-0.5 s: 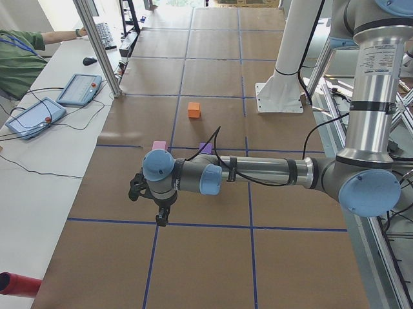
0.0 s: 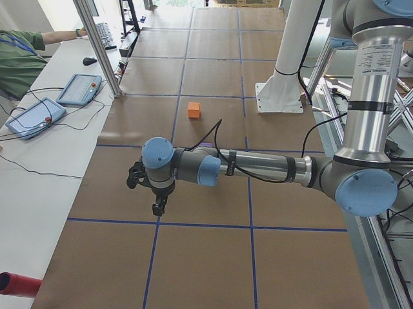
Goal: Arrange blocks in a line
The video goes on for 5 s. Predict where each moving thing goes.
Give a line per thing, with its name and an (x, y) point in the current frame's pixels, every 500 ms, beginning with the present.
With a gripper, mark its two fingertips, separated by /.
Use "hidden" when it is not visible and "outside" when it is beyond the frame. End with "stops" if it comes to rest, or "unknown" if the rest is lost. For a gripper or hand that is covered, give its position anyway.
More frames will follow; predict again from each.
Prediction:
orange block: (194, 110) hidden hidden (194, 110) (194, 110) (193, 110) (192, 111) (188, 119) (180, 139) (178, 146) (178, 149)
black robot gripper: (157, 216)/(159, 209) (155, 181)/(157, 175) (155, 146)/(156, 141) (176, 113)/(177, 109) (187, 110)/(187, 106) (189, 112)/(190, 107) (191, 115)/(191, 108) (188, 125)/(188, 117) (179, 145)/(180, 136) (175, 149)/(176, 142) (172, 149)/(173, 142)

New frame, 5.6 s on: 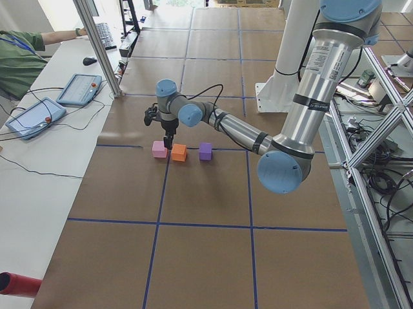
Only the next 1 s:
black robot gripper: (168, 149)/(169, 144) (158, 180)/(160, 174) (148, 209)/(152, 202)

